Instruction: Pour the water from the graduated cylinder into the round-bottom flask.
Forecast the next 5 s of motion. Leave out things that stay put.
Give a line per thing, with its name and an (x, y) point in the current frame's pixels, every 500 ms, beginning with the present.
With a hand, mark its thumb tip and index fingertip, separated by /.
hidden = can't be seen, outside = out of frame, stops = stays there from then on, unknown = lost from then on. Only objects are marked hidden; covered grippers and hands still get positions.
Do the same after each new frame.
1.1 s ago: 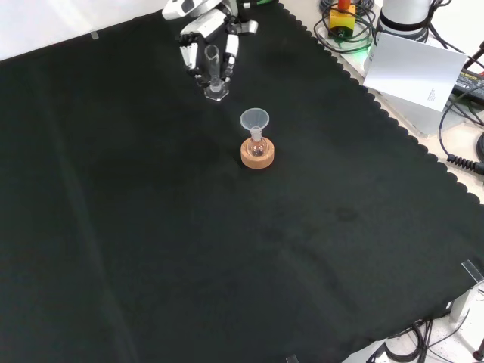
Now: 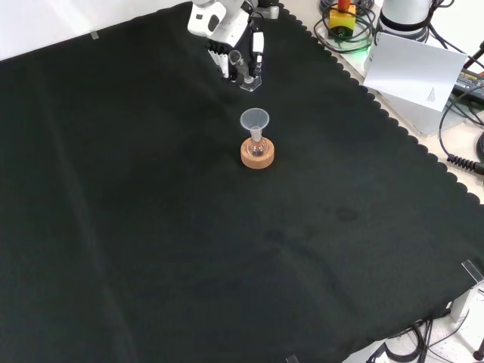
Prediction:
clear graduated cylinder: (244, 71) (249, 76) (256, 78) (259, 80) (261, 79) (263, 78) (264, 77) (264, 76) stops
white robot hand: (255, 73)/(234, 79) (261, 78)/(240, 86) (267, 82)/(247, 93) (269, 84)/(249, 97) (271, 83)/(251, 96) (273, 81)/(253, 95) stops

